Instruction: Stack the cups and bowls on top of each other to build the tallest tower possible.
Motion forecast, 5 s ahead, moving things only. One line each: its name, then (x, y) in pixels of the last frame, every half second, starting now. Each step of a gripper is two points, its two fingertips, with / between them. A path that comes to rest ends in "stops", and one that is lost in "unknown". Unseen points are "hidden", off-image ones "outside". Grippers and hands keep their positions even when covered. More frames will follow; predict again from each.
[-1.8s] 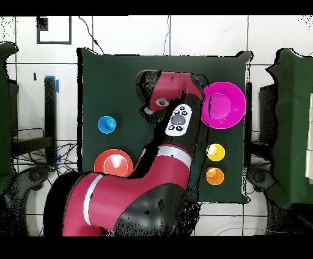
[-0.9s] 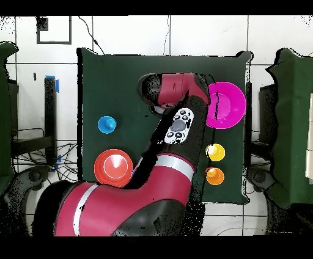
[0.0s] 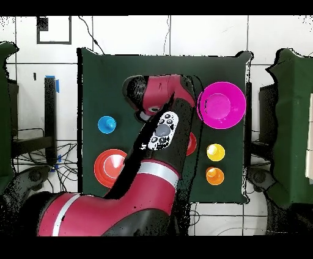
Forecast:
small pink bowl: hidden (174, 141) (175, 142) (178, 142) (180, 142) (181, 142) (181, 142) (181, 147) (181, 151) (181, 151) (191, 146)
small red bowl: (184, 143) (184, 143) (184, 143) (184, 143) (184, 143) (184, 143) (184, 143) (185, 143) (188, 143) (191, 142) (191, 141)
purple cup: hidden (184, 143) (184, 143) hidden hidden hidden hidden hidden (191, 143) (192, 142) hidden
gripper: (172, 129)/(172, 129) (169, 136)/(169, 136) (171, 131)/(171, 131) (173, 131)/(173, 131) (177, 132)/(177, 132) (177, 133)/(177, 133) (177, 135)/(177, 135) (178, 142)/(178, 142) (180, 147)/(180, 147) (180, 145)/(180, 145) (187, 142)/(187, 142)

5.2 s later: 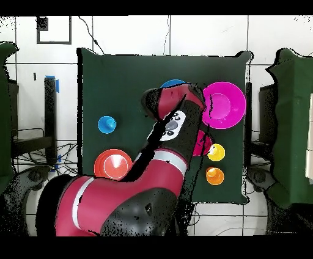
small pink bowl: (198, 143) (211, 138) (213, 139) (208, 146) (203, 150) (200, 150) hidden hidden (189, 144) stops
gripper: (193, 138)/(193, 138) (204, 130)/(204, 130) (207, 131)/(207, 131) (203, 141)/(203, 141) (199, 145)/(199, 145) (196, 144)/(196, 144) (190, 142)/(190, 142) (177, 135)/(177, 135) (181, 139)/(181, 139) (183, 141)/(183, 141) (182, 141)/(182, 141)

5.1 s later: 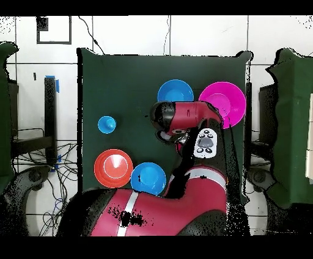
small pink bowl: (190, 146) (188, 144) (187, 142) (188, 141) (189, 140) (190, 139) (190, 139) (190, 138) (189, 136) (190, 136) (192, 137)
gripper: (182, 142)/(182, 142) (181, 138)/(181, 138) (181, 136)/(181, 136) (181, 134)/(181, 134) (182, 134)/(182, 134) (183, 134)/(183, 134) (183, 134)/(183, 134) (181, 131)/(185, 134) (178, 126)/(186, 129) stops

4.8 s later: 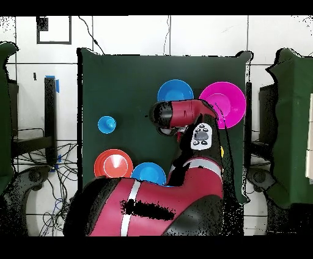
small pink bowl: (190, 136) (196, 137) (201, 138) (205, 140) (207, 141) (208, 142) (208, 147) (207, 152) (205, 158) hidden (190, 176)
small red bowl: (190, 141) (192, 143) (192, 144) (193, 145) (193, 146) (193, 146) (194, 150) (193, 154) (193, 157) hidden (188, 165)
purple cup: hidden hidden (193, 146) (193, 148) (193, 149) (193, 149) (193, 153) (192, 157) (192, 160) hidden (188, 169)
yellow cup: (215, 152) hidden hidden hidden hidden hidden hidden hidden hidden hidden (218, 158)
gripper: (178, 126)/(186, 129) (187, 129)/(188, 129) (191, 131)/(191, 131) (193, 132)/(193, 132) (196, 134)/(196, 134) (196, 134)/(196, 134) (195, 139)/(195, 139) (194, 143)/(194, 143) (194, 145)/(194, 145) (191, 154)/(191, 154) (184, 174)/(184, 174)

